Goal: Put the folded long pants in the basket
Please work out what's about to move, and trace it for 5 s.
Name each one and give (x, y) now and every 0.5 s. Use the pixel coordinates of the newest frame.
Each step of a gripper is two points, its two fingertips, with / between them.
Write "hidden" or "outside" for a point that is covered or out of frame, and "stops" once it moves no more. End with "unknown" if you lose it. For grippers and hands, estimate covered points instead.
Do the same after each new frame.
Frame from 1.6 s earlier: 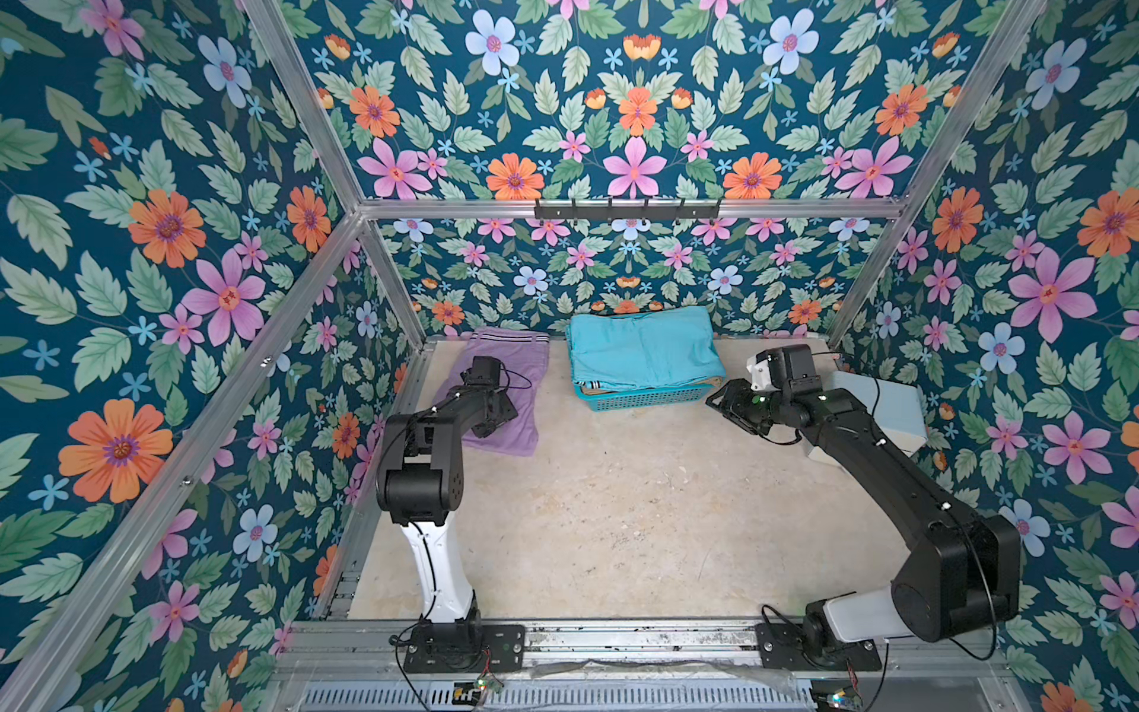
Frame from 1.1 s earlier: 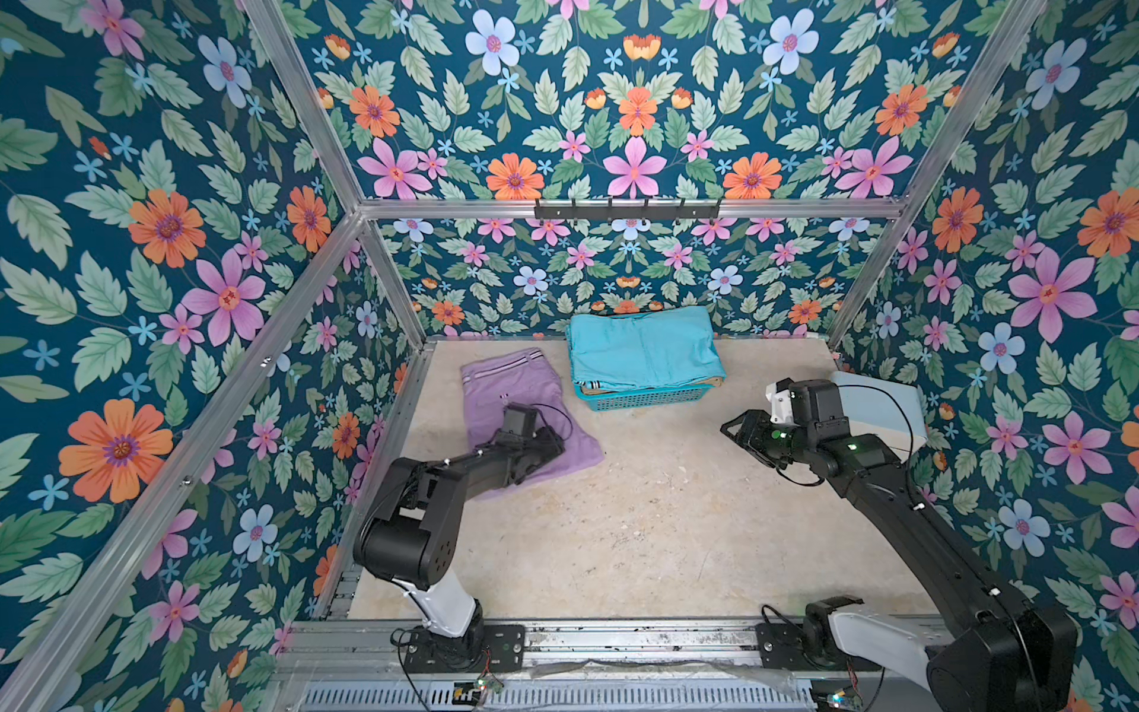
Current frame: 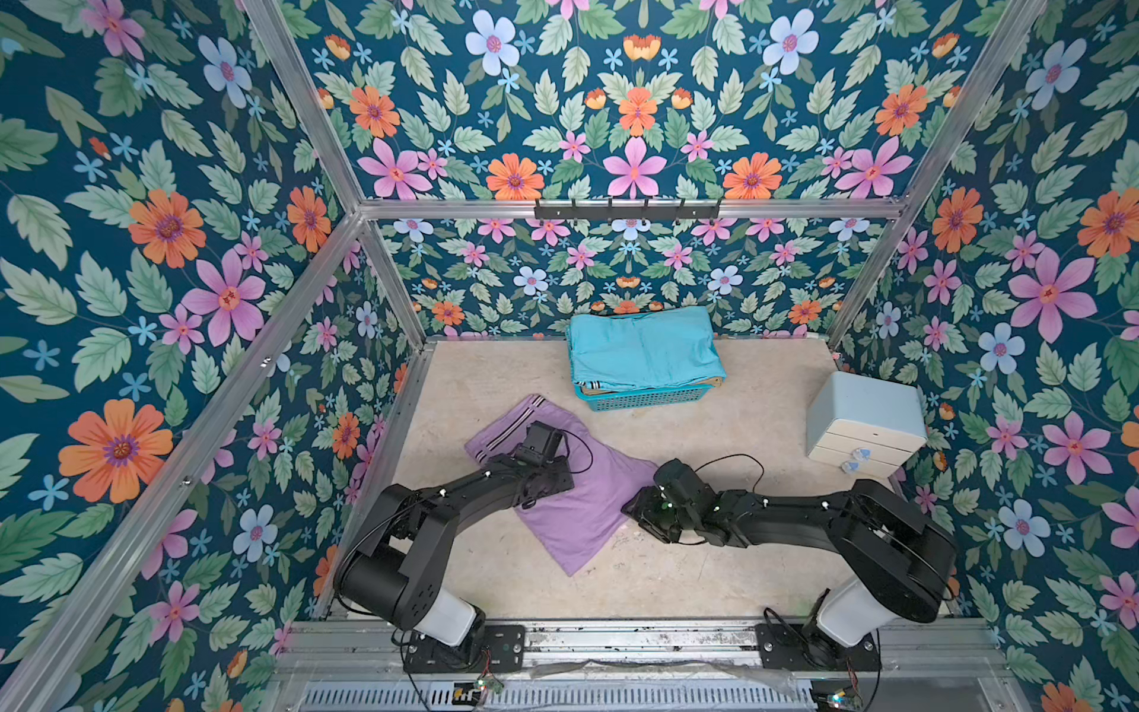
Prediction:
folded purple pants: (566, 481) (606, 483) (643, 485) (662, 486) (662, 486) (662, 486) (661, 486) (657, 485) (650, 482) (645, 483) (641, 487)
robot's left gripper: (550, 483)/(570, 477) (550, 482)/(572, 476) (544, 473)/(573, 465) (554, 465)/(583, 459) (558, 456)/(584, 451) (575, 457)/(592, 455) (587, 463)/(592, 463) (575, 472)/(577, 471) (569, 474)/(571, 473) (566, 475)/(568, 475) (557, 487)/(559, 486)
robot's right gripper: (624, 508)/(640, 525) (634, 506)/(635, 507) (733, 497)/(735, 500) (730, 494)/(738, 501) (728, 492)/(738, 500) (728, 492)/(738, 500) (727, 492)/(737, 500) (722, 493)/(741, 510) (712, 487)/(728, 503) (714, 492)/(718, 496) (714, 489)/(715, 490)

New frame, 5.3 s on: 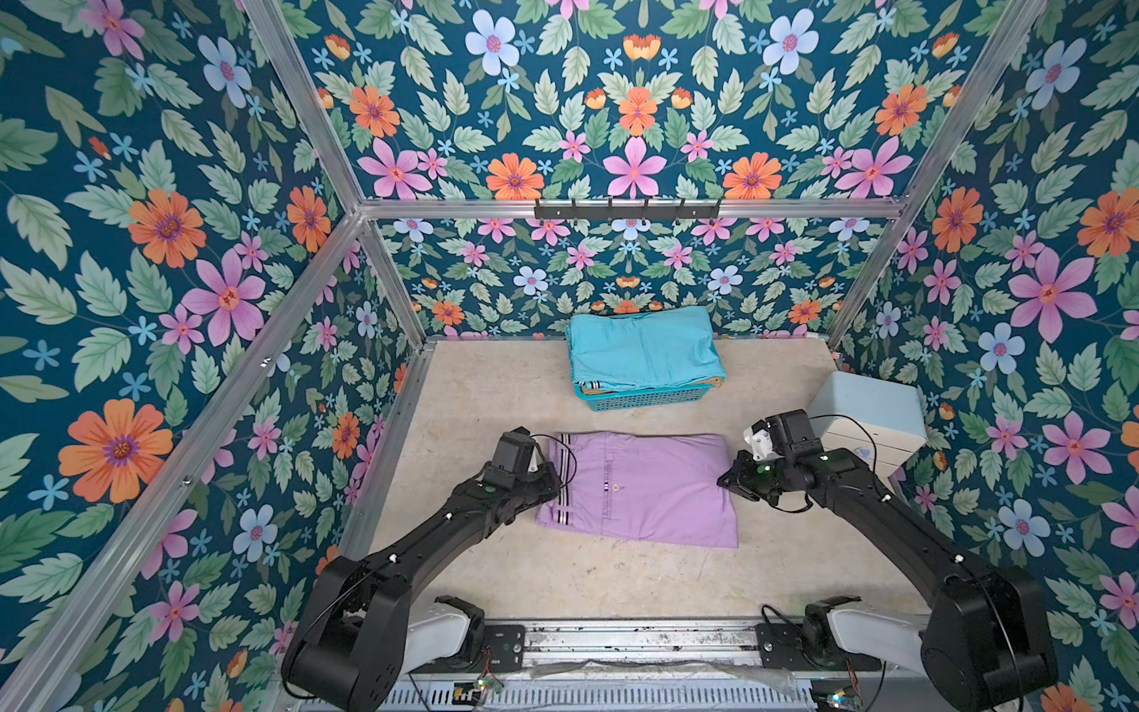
folded purple pants: (643, 488) (646, 429) (654, 347) (650, 349) (642, 368) (635, 396) (635, 380) (635, 390) stops
teal plastic basket: (641, 370) (641, 370) (641, 370) (641, 370) (635, 386) (623, 415) stops
folded turquoise garment: (644, 351) (644, 351) (644, 351) hidden hidden (628, 401) (628, 401) (628, 401) hidden hidden hidden
robot's left gripper: (556, 482)/(558, 481) (558, 409)/(561, 408) (577, 335)/(580, 334) (576, 357)/(578, 357) (570, 368)/(572, 367) (559, 379)/(561, 378) (559, 380)/(561, 380) (558, 384)/(560, 383) (553, 398)/(560, 395) (560, 372)/(563, 370) (583, 369)/(584, 369)
robot's right gripper: (719, 482)/(721, 483) (731, 410)/(732, 411) (723, 311)/(724, 312) (712, 345)/(713, 346) (706, 372)/(707, 374) (713, 386)/(713, 387) (705, 372)/(706, 374) (707, 384)/(708, 385) (703, 402)/(706, 406) (717, 359)/(726, 371) (704, 355)/(705, 357)

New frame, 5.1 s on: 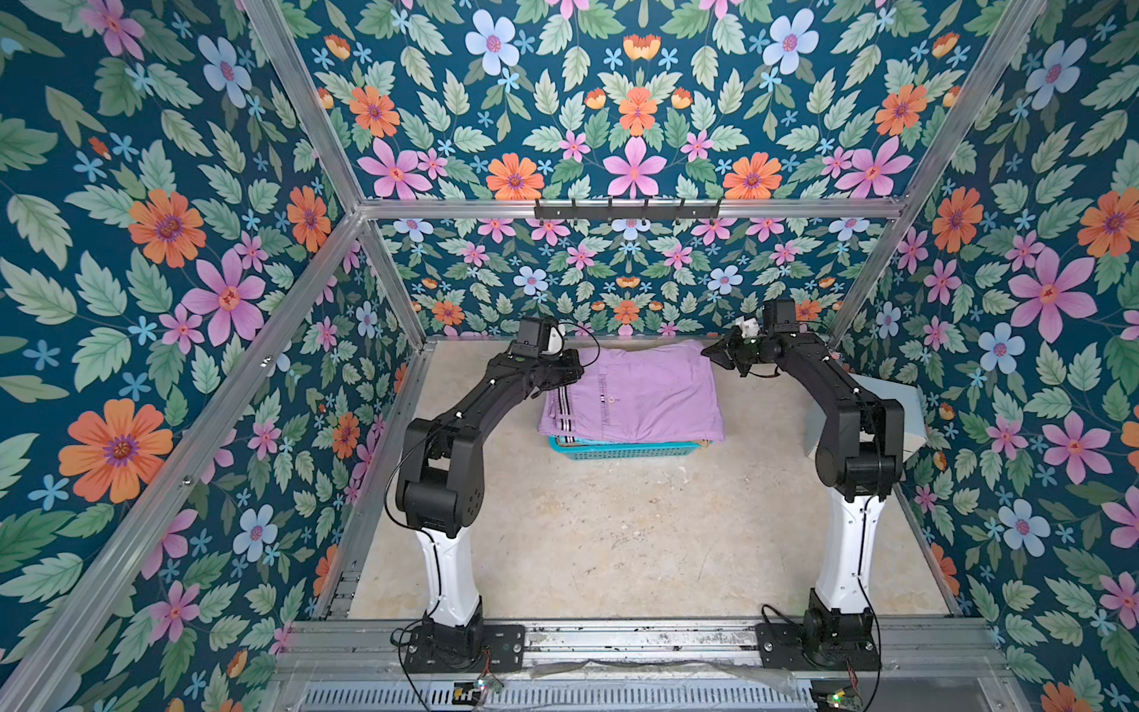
robot's left gripper: (582, 370)/(583, 370) (579, 352)/(580, 352) (593, 353)/(594, 352) (555, 346)/(556, 345) (603, 396)/(604, 396) (565, 404)/(565, 404) (565, 420)/(566, 419) (532, 417)/(533, 417) (445, 465)/(489, 449) (450, 441)/(493, 434) (440, 436)/(483, 427)
robot's right gripper: (704, 351)/(705, 353) (705, 336)/(713, 350) (642, 346)/(643, 348) (703, 343)/(703, 344) (637, 395)/(638, 396) (702, 402)/(703, 403) (672, 423)/(673, 424) (744, 407)/(745, 408) (779, 452)/(820, 474) (788, 444)/(828, 464) (786, 430)/(825, 448)

